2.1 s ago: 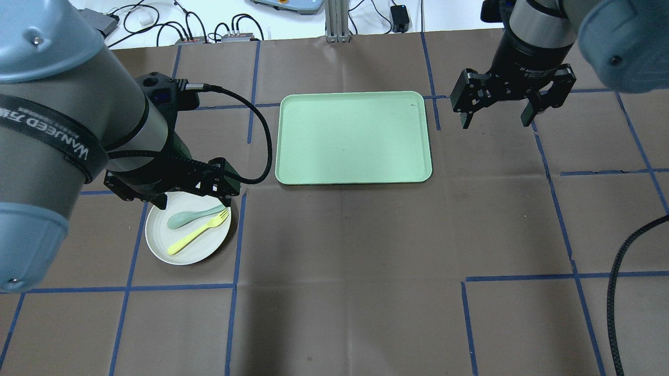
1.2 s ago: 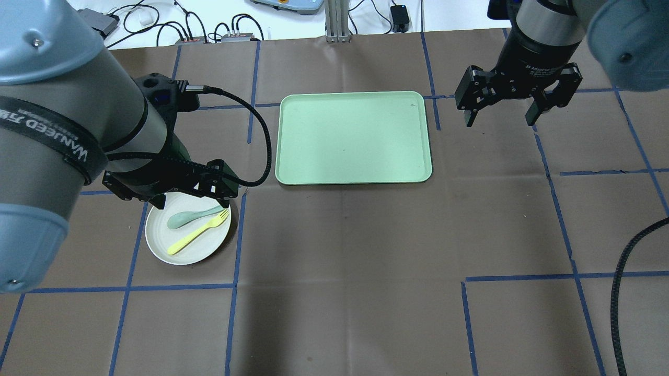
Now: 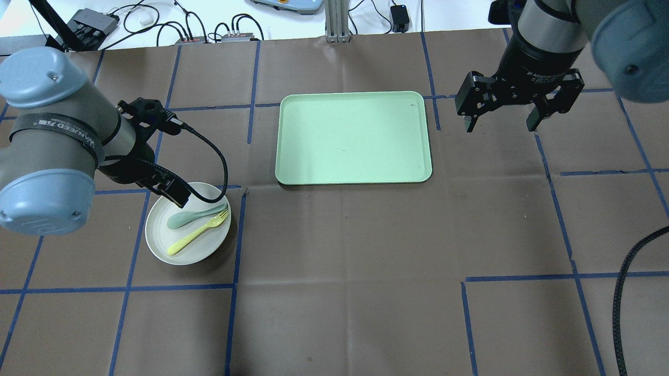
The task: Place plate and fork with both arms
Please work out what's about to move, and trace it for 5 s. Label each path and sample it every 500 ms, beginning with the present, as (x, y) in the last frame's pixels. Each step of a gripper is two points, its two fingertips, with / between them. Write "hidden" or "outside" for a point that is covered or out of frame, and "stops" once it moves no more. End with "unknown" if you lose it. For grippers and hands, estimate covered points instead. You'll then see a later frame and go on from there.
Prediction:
white round plate: (188, 225) (188, 225) (188, 225) (188, 225) (188, 225) (192, 225) (193, 225) (197, 220) (216, 197) (248, 174) (282, 150)
yellow plastic fork: (200, 232) (200, 232) (200, 232) (200, 232) (200, 232) (203, 232) (204, 232) (209, 227) (231, 201) (263, 175) (295, 150)
pale green spoon: (194, 216) (194, 216) (194, 216) (194, 216) (194, 216) (199, 215) (200, 215) (204, 212) (217, 190) (247, 169) (277, 146)
robot's left gripper: (148, 185)/(185, 202) (144, 182)/(172, 201) (150, 182)/(173, 200) (157, 186)/(175, 200) (162, 193)/(176, 204) (168, 201)/(172, 204) (169, 202)/(170, 202) (171, 200)/(172, 201) (180, 191)/(181, 191) (208, 178)/(209, 177) (250, 154)/(251, 153)

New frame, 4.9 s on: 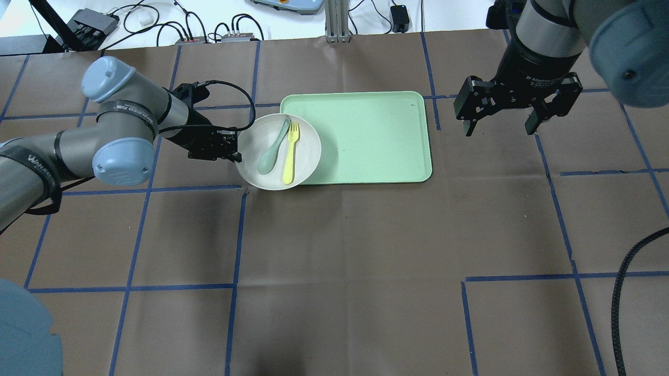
white round plate: (278, 151) (310, 139) (339, 129) stops
yellow plastic fork: (291, 151) (320, 139) (347, 127) stops
pale green spoon: (273, 147) (302, 137) (330, 127) stops
robot's left gripper: (244, 157)/(245, 156) (284, 143)/(285, 142) (301, 146)/(302, 145) (305, 147)/(306, 147) (304, 148)/(309, 145) (288, 146)/(312, 135) (247, 149)/(286, 139) (202, 176)/(251, 168) (171, 198)/(230, 191) (161, 200)/(224, 194) (157, 204)/(220, 198)
robot's right gripper: (469, 132)/(525, 130) (469, 133)/(525, 132) (469, 133)/(525, 132) (469, 133)/(525, 132) (469, 133)/(525, 132) (469, 133)/(525, 132) (469, 133)/(526, 132) (471, 129)/(527, 128) (468, 111)/(523, 109) (436, 95)/(488, 91) (384, 98)/(430, 95)

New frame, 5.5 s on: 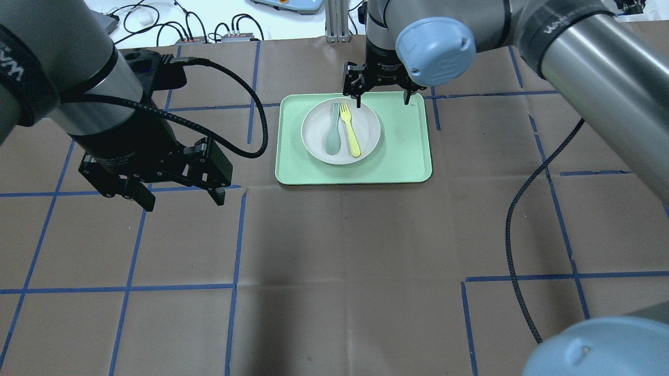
yellow plastic fork: (349, 129) (349, 129) (349, 129) (349, 129) (349, 129) (350, 129) (353, 129) (354, 128) (354, 124) (366, 111) (395, 110)
robot's left gripper: (155, 203)/(218, 197) (159, 188)/(220, 183) (166, 175)/(224, 174) (165, 173)/(223, 172) (164, 173)/(222, 172) (165, 172)/(223, 171) (164, 174)/(222, 172) (164, 180)/(222, 177) (162, 180)/(221, 177) (161, 182)/(219, 177) (146, 191)/(203, 183)
robot's right gripper: (347, 102)/(388, 98) (338, 102)/(375, 99) (339, 120)/(373, 117) (347, 126)/(366, 124) (349, 130)/(366, 129) (348, 134)/(365, 132) (350, 134)/(363, 133) (352, 132)/(359, 131) (349, 124)/(356, 124) (362, 114)/(369, 114) (398, 114)/(405, 114)

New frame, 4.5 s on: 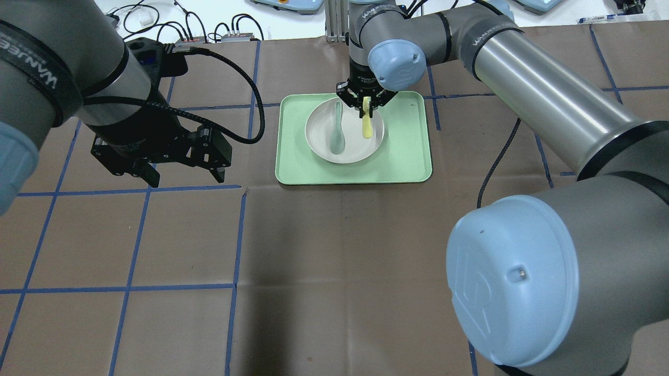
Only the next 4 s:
yellow plastic fork: (367, 111) (396, 110) (409, 118) (410, 129) stops
robot's left gripper: (161, 182)/(219, 177) (145, 192)/(202, 184) (138, 199)/(195, 191) stops
robot's right gripper: (364, 114)/(371, 114) (399, 115)/(407, 114) (408, 128)/(415, 128) (409, 132)/(418, 132) (403, 118)/(435, 118) (419, 111)/(461, 107) (451, 126)/(502, 124) (466, 144)/(523, 142) (471, 144)/(528, 141)

